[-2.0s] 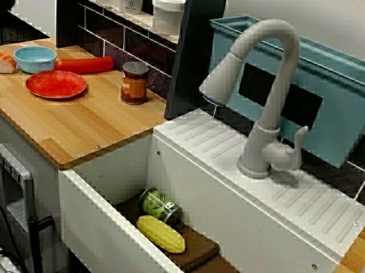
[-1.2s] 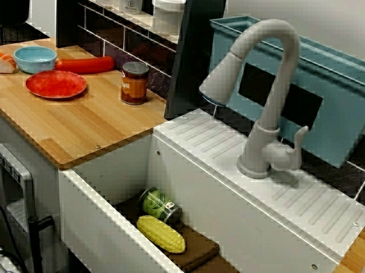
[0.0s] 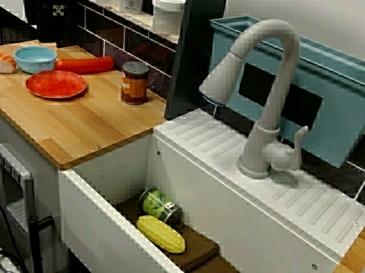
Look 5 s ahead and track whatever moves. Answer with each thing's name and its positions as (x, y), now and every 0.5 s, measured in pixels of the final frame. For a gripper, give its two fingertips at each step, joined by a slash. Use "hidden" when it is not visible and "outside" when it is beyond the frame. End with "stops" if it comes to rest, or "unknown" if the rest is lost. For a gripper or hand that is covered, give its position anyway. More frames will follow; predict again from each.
black robot gripper: (38, 26)/(50, 41) (51, 24)/(61, 37) (54, 23)/(62, 36) (49, 9)/(56, 20) (43, 8)/(49, 19) (35, 14)/(42, 26) (34, 26)/(43, 38) (37, 40)/(45, 52) (36, 50)/(43, 63) (29, 55)/(35, 69) (27, 54)/(34, 67)

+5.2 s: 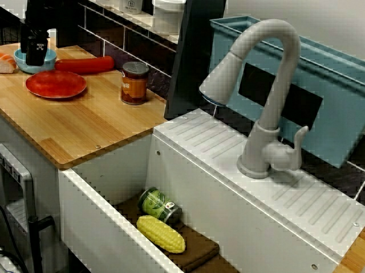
light blue bowl: (35, 60) (35, 60) (35, 60) (35, 60) (35, 60) (35, 60) (33, 59) (32, 54) (31, 42) (30, 31) (32, 27)
black robot gripper: (27, 53)/(34, 65) (31, 49)/(39, 60) (33, 53)/(41, 65) (35, 58)/(44, 70) (36, 61)/(45, 72) (37, 62)/(43, 70) (37, 65)/(39, 70) (36, 58)/(39, 63) (35, 45)/(38, 49) (35, 33)/(38, 38) (36, 27)/(39, 32)

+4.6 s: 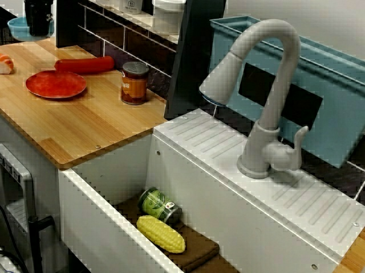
light blue bowl: (30, 29) (32, 27) (38, 30) (50, 41) (63, 52) (74, 65) (84, 84) (94, 103) (97, 113) (98, 119) (98, 119)
black robot gripper: (35, 31)/(39, 36) (36, 26)/(39, 31) (42, 29)/(45, 34) (54, 45)/(58, 49) (67, 61)/(71, 65) (79, 77)/(83, 82) (89, 96)/(93, 100) (98, 114)/(102, 118) (98, 118)/(105, 125) (95, 117)/(107, 130) (89, 105)/(105, 121)

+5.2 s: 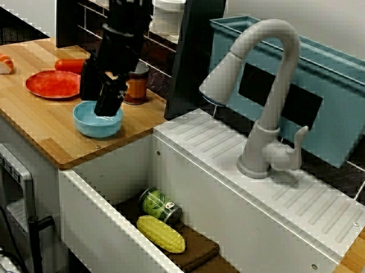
black robot gripper: (87, 100)/(104, 115) (70, 86)/(92, 97) (49, 60)/(78, 65) (42, 56)/(71, 61) (35, 54)/(66, 60) (47, 53)/(70, 66) (61, 56)/(75, 74) (58, 61)/(76, 78) (55, 66)/(76, 83) (51, 72)/(76, 87) (41, 71)/(68, 87)

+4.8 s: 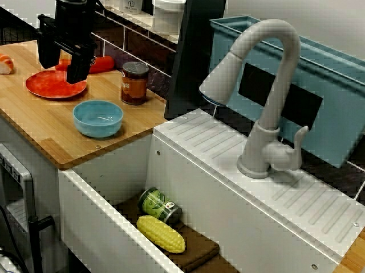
light blue bowl: (98, 119) (98, 119) (98, 119) (98, 119) (98, 119) (98, 119) (98, 119) (98, 119) (98, 119) (107, 120) (109, 121)
black robot gripper: (48, 68)/(74, 83) (31, 75)/(58, 92) (25, 86)/(54, 103) (25, 86)/(54, 100) (25, 87)/(51, 100) (26, 92)/(46, 101) (35, 99)/(39, 101) (47, 112)/(51, 113) (56, 119)/(60, 121) (64, 127)/(68, 129) (59, 122)/(63, 123)

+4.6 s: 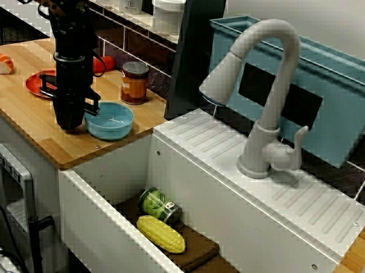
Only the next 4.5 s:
black robot gripper: (65, 129)/(70, 130) (57, 120)/(62, 121) (49, 111)/(54, 112) (55, 114)/(60, 115) (70, 124)/(75, 125) (85, 132)/(90, 134) (103, 136)/(108, 138) (119, 141)/(124, 143) (124, 151)/(129, 152) (127, 161)/(132, 162)

